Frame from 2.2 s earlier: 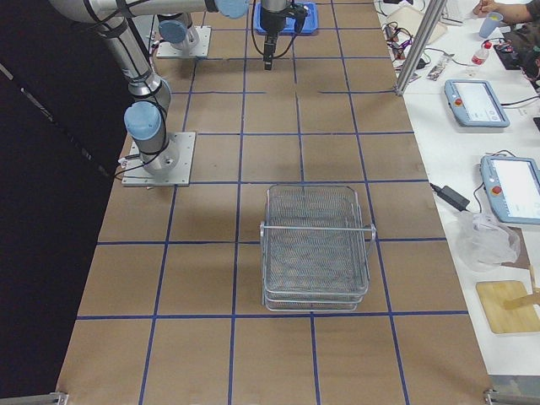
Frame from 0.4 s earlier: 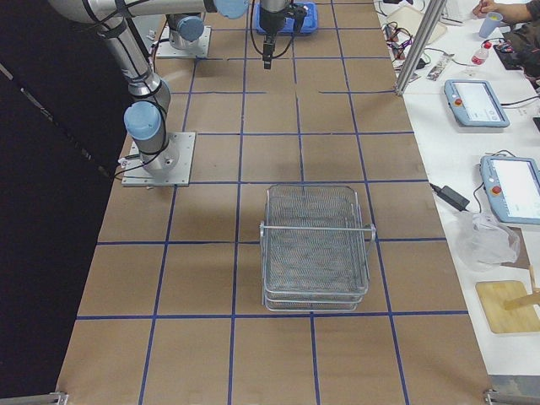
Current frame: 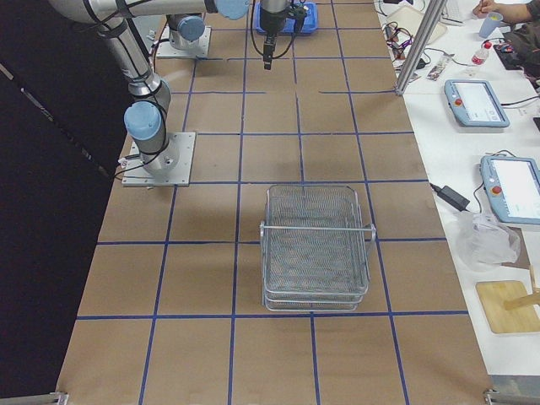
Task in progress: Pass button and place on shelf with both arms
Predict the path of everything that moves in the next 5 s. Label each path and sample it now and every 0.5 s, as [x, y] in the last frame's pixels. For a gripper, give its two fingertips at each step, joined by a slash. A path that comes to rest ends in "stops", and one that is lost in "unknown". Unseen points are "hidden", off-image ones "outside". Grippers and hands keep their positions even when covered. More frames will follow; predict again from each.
robot's left gripper: [282, 10]/[281, 18] [282, 13]/[282, 17] [287, 16]/[287, 18] [296, 25]/[297, 22] [294, 24]/[295, 16] [290, 15]/[291, 6] [290, 13]/[291, 4] stops
robot's right gripper: [272, 52]/[268, 69] [274, 54]/[270, 70] [277, 53]/[278, 71] [281, 50]/[292, 69] [282, 47]/[299, 65] [279, 45]/[298, 63] [272, 32]/[294, 48] [272, 23]/[297, 32] [277, 21]/[303, 26] [279, 14]/[304, 18] [278, 9]/[303, 13]

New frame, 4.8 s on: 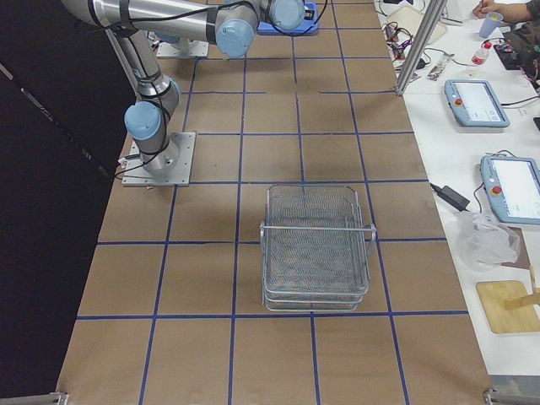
red-capped push button: hidden hidden hidden hidden hidden hidden hidden [305, 121] [309, 148] [313, 182] [315, 203]
robot's left gripper: [290, 11]/[291, 2] [290, 11]/[291, 2] [289, 10]/[290, 1] [288, 10]/[289, 0] [287, 12]/outside [291, 15]/outside [301, 16]/[304, 7] [293, 4]/[298, 7] outside stops
robot's right gripper: [278, 11]/[304, 15] [277, 7]/[302, 12] [276, 6]/[300, 11] [280, 8]/[294, 11] [281, 10]/[292, 12] [283, 27]/[294, 30] [294, 64]/[305, 69] [300, 112]/[311, 118] [301, 156]/[311, 163] [305, 187]/[314, 195] [303, 190]/[320, 207]

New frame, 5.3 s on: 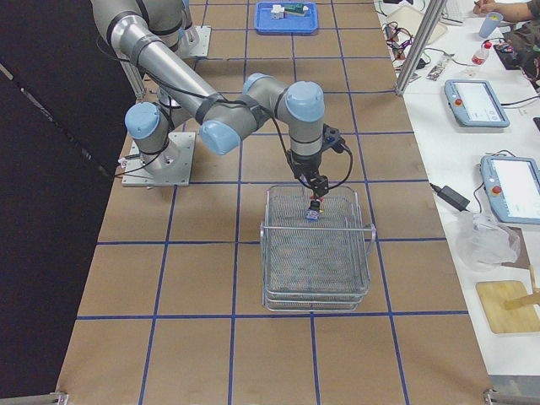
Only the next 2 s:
robot's right gripper: [299, 178]/[316, 198] [288, 120]/[299, 141] [280, 71]/[286, 89] [273, 52]/[274, 69] [270, 58]/[269, 74]

